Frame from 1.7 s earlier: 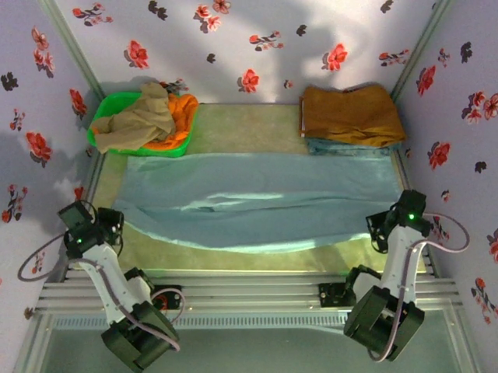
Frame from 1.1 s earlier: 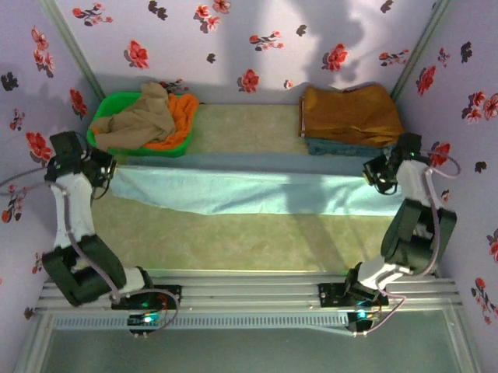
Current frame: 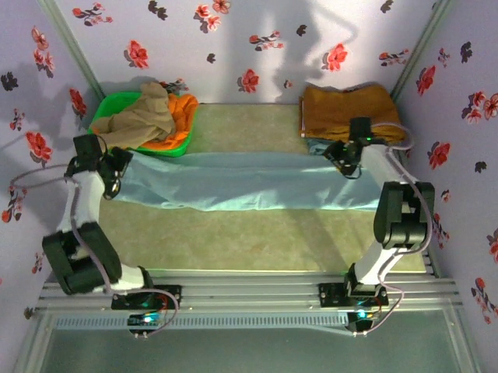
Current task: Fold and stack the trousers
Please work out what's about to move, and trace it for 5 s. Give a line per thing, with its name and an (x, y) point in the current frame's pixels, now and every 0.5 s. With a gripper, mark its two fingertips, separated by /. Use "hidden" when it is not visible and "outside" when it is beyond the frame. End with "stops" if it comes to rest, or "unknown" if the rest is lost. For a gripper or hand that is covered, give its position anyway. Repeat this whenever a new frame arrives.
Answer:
light blue trousers: (261, 181) (261, 181) (262, 201) (262, 206) (262, 206) (262, 206) (263, 206) (267, 204) (271, 200) stops
robot's left gripper: (116, 184)/(127, 159) (146, 191)/(146, 190) (145, 226)/(145, 226) (124, 209)/(133, 185) (126, 206)/(137, 185) (132, 196)/(132, 196) (127, 197)/(127, 196) (122, 193)/(122, 192) (123, 193)/(123, 192) (131, 190)/(132, 188) (115, 195)/(129, 172)
robot's right gripper: (326, 158)/(336, 167) (279, 180)/(280, 180) (286, 199)/(287, 199) (330, 165)/(339, 174) (357, 178)/(366, 190) (358, 183)/(358, 184) (366, 176)/(366, 176) (376, 169)/(376, 170) (376, 160)/(377, 161) (367, 164)/(367, 164) (353, 153)/(362, 164)

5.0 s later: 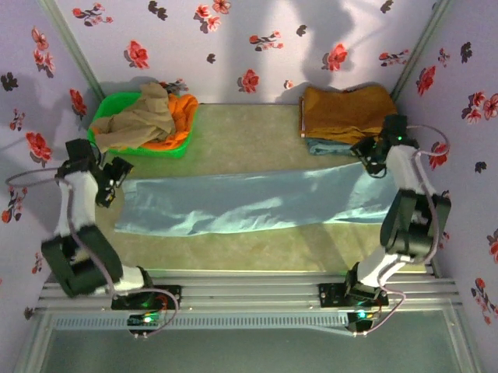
robot's left gripper: (115, 195)/(129, 172) (150, 241)/(164, 224) (155, 247)/(167, 230) (159, 240)/(160, 238) (149, 231)/(150, 230) (153, 240)/(162, 226) (157, 237)/(158, 237) (147, 221)/(147, 220) (142, 222)/(142, 222) (127, 224)/(134, 207) (173, 195)/(180, 187)
robot's right gripper: (354, 153)/(362, 164) (330, 208)/(341, 220) (332, 217)/(335, 220) (341, 208)/(341, 208) (346, 202)/(347, 202) (346, 200)/(346, 200) (346, 199)/(346, 199) (345, 192)/(345, 192) (345, 195)/(345, 195) (341, 208)/(347, 218) (341, 189)/(341, 190)

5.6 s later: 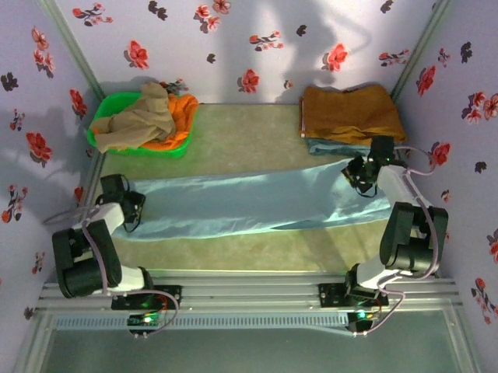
light blue trousers: (251, 203) (243, 204) (241, 204) (241, 204) (241, 204) (241, 204) (241, 204) (239, 206) stops
robot's left gripper: (138, 209)/(140, 200) (130, 206)/(136, 185) (155, 207)/(164, 187) (156, 205)/(165, 186) (159, 209)/(168, 189) (159, 207)/(168, 188) (159, 207)/(168, 188) (160, 207)/(169, 188) (161, 206)/(170, 187) (188, 197)/(200, 182) (195, 216)/(207, 203)
robot's right gripper: (344, 174)/(347, 178) (362, 182)/(369, 193) (368, 199)/(375, 210) (374, 197)/(379, 204) (371, 197)/(377, 206) (373, 201)/(374, 203) (373, 201)/(373, 201) (382, 195)/(383, 196) (377, 207)/(387, 220) (342, 184)/(343, 185) (337, 212)/(340, 216)

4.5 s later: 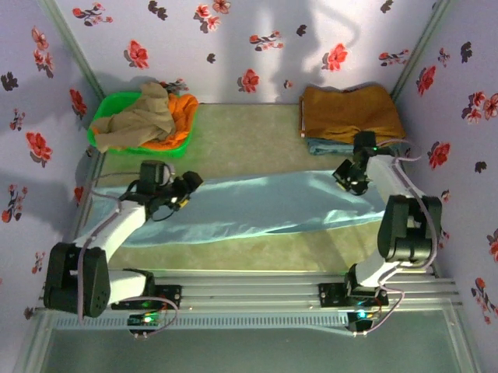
light blue trousers: (237, 207) (237, 208) (237, 209) (236, 207) (231, 201) (228, 196) (227, 196) (226, 196) (205, 195) (194, 194) (189, 195)
robot's left gripper: (189, 196)/(201, 182) (195, 216)/(207, 203) (173, 219)/(185, 203) (182, 215)/(195, 201) (178, 195)/(193, 182) (166, 209)/(183, 194) (165, 208)/(181, 193) (164, 210)/(180, 195) (163, 211)/(180, 195) (165, 214)/(182, 198) (166, 218)/(183, 202)
robot's right gripper: (342, 185)/(342, 185) (337, 212)/(340, 216) (349, 202)/(354, 210) (318, 188)/(318, 188) (327, 185)/(335, 193) (362, 189)/(377, 203) (365, 204)/(366, 204) (359, 187)/(359, 188) (291, 172)/(292, 173) (232, 174)/(233, 174) (215, 184)/(216, 184)

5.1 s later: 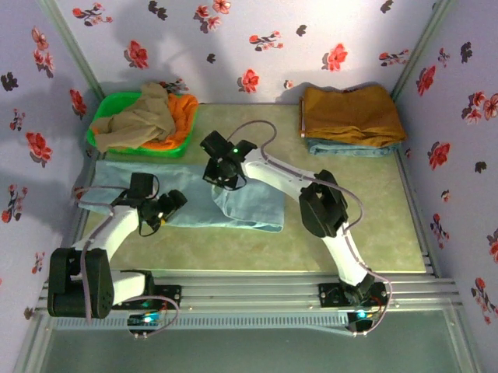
light blue trousers: (188, 195) (185, 195) (185, 195) (186, 196) (186, 198) (186, 199) (192, 201) (230, 195) (285, 184) (257, 186) (243, 190)
robot's left gripper: (166, 218)/(183, 202) (155, 215)/(171, 197) (188, 178)/(192, 176) (206, 206)/(207, 206) (206, 217)/(206, 217) (206, 217)/(207, 217) (203, 216)/(203, 215) (167, 196)/(178, 186) (158, 211)/(168, 201) (182, 204)/(183, 204) (187, 202)/(188, 201)
robot's right gripper: (213, 183)/(214, 183) (195, 182)/(212, 188) (269, 187)/(269, 187) (273, 217)/(273, 217) (284, 205)/(291, 210) (278, 195)/(287, 201) (274, 205)/(274, 205) (325, 190)/(326, 190) (351, 159)/(352, 160) (282, 146)/(283, 146) (224, 165)/(225, 165)

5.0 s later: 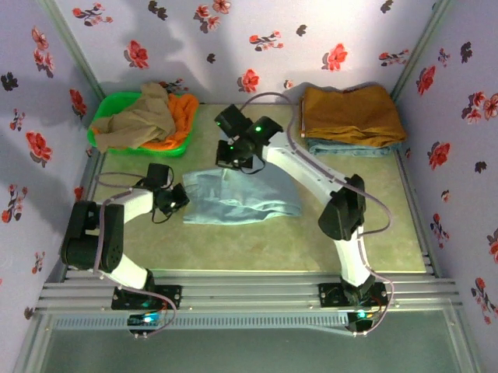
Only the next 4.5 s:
robot's left gripper: (187, 202)/(188, 201) (188, 202)/(188, 201) (182, 206)/(190, 198) (172, 194)/(181, 186) (197, 206)/(198, 206) (190, 206)/(191, 205) (190, 212)/(193, 211) (187, 220)/(193, 217) (178, 223)/(191, 215) (177, 217)/(190, 209)
robot's right gripper: (223, 166)/(224, 166) (202, 182)/(203, 182) (182, 185)/(195, 190) (238, 150)/(239, 151) (273, 205)/(274, 206) (276, 204)/(277, 204) (284, 218)/(284, 219) (296, 176)/(307, 182) (308, 150)/(326, 152) (315, 159)/(315, 159)

